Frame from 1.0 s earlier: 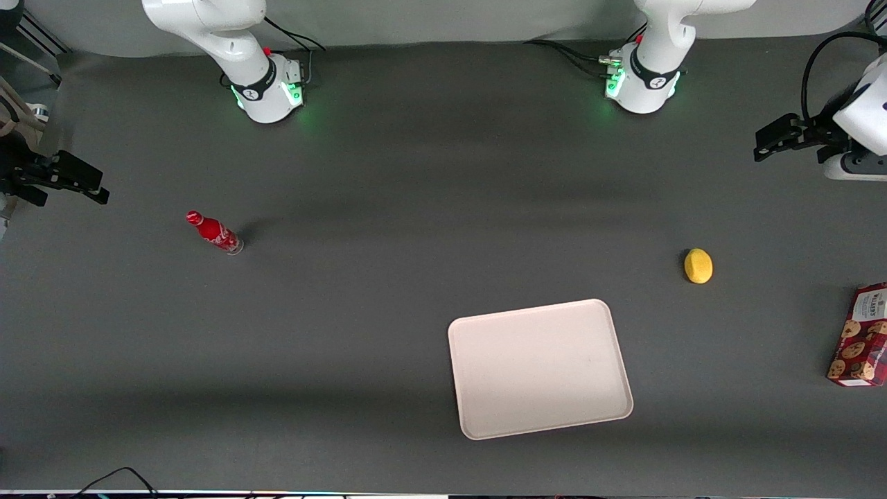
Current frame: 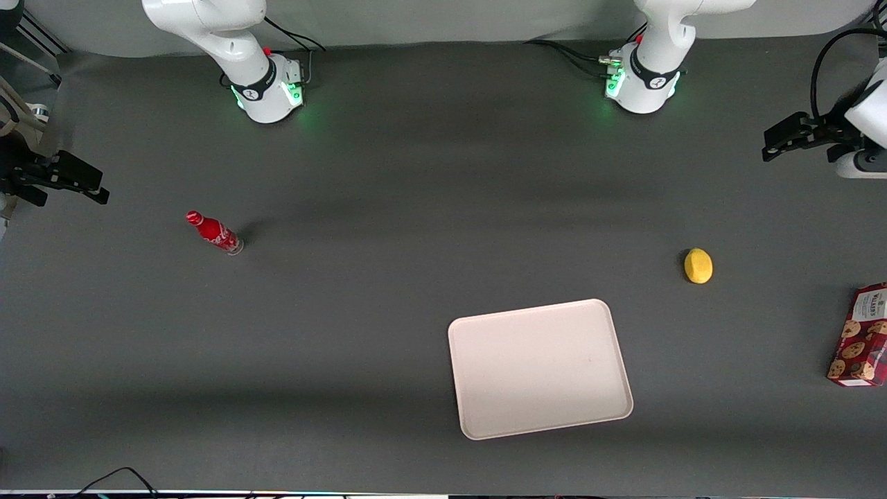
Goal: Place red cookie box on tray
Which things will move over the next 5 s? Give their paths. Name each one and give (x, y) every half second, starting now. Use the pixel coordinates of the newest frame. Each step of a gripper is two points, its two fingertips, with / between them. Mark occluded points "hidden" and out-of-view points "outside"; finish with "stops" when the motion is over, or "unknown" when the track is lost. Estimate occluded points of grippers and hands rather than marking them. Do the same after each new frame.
red cookie box: (862, 335) (862, 335) (862, 335) (862, 335) (860, 335) (871, 323) (870, 305) (772, 298) (653, 330) (617, 354) (615, 359)
gripper: (764, 157)/(825, 158) (832, 204)/outside outside (869, 317)/outside (837, 331)/(865, 345) (856, 328)/(862, 331) (876, 307)/(882, 309) (768, 298)/(775, 297) (634, 334)/(640, 333) (610, 359)/(616, 358) (613, 351)/(651, 346)

